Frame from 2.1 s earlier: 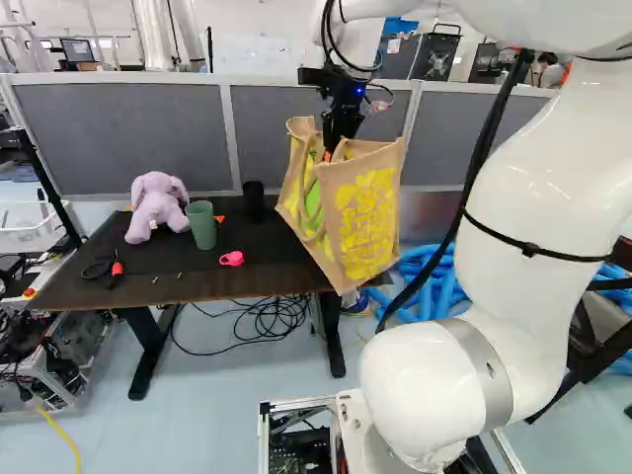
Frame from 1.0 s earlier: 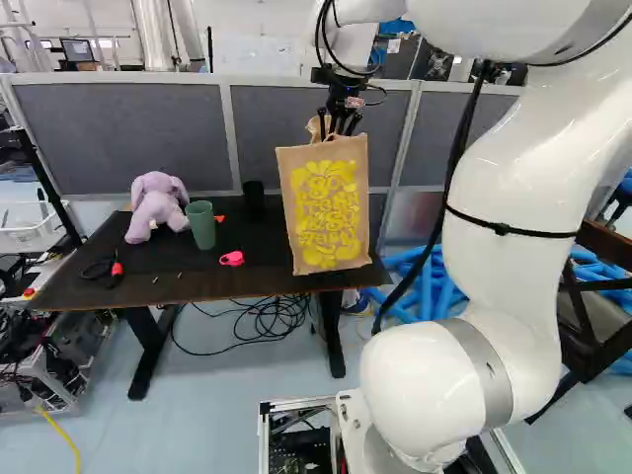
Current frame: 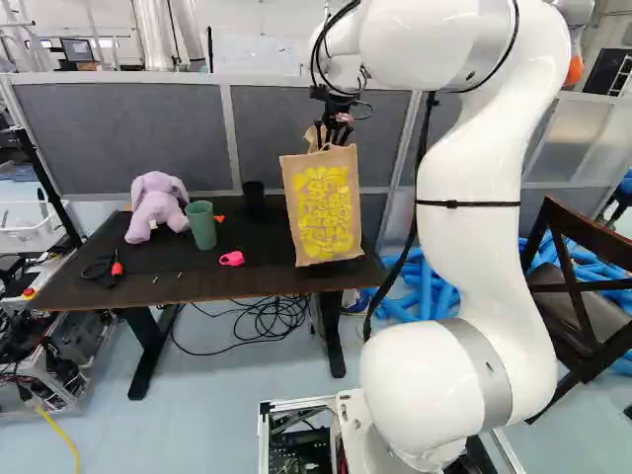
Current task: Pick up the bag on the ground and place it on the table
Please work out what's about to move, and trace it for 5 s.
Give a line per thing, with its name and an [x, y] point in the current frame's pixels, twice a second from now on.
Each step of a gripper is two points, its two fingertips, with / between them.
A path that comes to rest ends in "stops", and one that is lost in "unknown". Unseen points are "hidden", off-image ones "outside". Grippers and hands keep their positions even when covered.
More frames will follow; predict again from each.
burlap tote bag with yellow print: [321, 200] [321, 209] [322, 217] [324, 223] stops
black gripper with orange fingertips: [326, 163]/[331, 165] [325, 171]/[330, 173] [324, 179]/[329, 181] [320, 182]/[330, 184] [311, 181]/[341, 184] [304, 179]/[349, 182] [305, 172]/[349, 177] [306, 165]/[350, 171] [307, 160]/[352, 166] [308, 156]/[353, 161] [308, 153]/[354, 158]

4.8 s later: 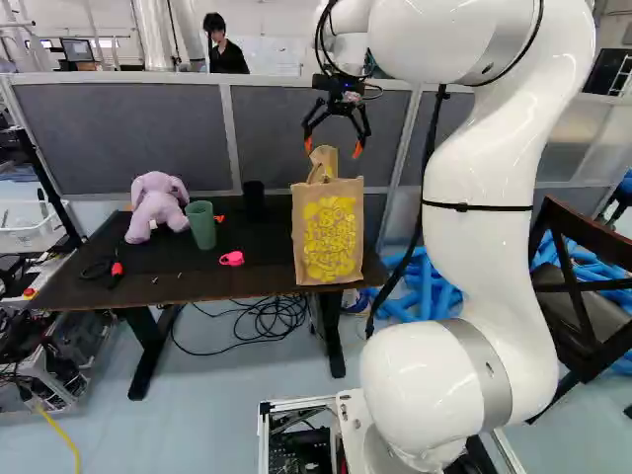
burlap tote bag with yellow print: [328, 224] [326, 220] [324, 215] [321, 206] [319, 198] [316, 191] [314, 185] [313, 179] stops

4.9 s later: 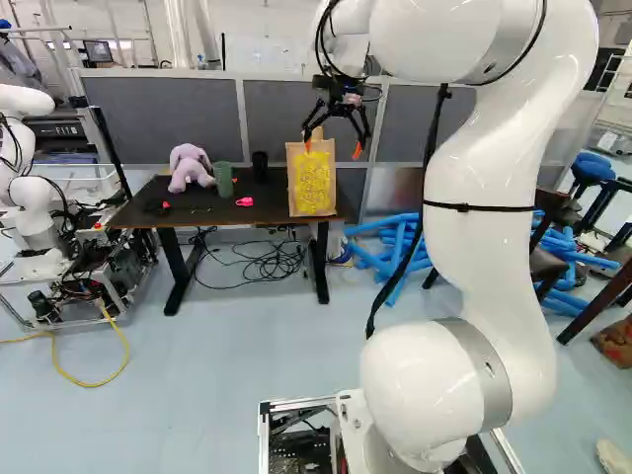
black gripper with orange fingertips: [308, 153]/[354, 159] [309, 158]/[354, 164] [309, 162]/[354, 168] [311, 169]/[355, 175] [313, 177]/[356, 183] [316, 185]/[359, 190] [325, 188]/[368, 192] [336, 184]/[378, 188] [344, 175]/[386, 180] [348, 174]/[391, 179] [351, 179]/[393, 184]

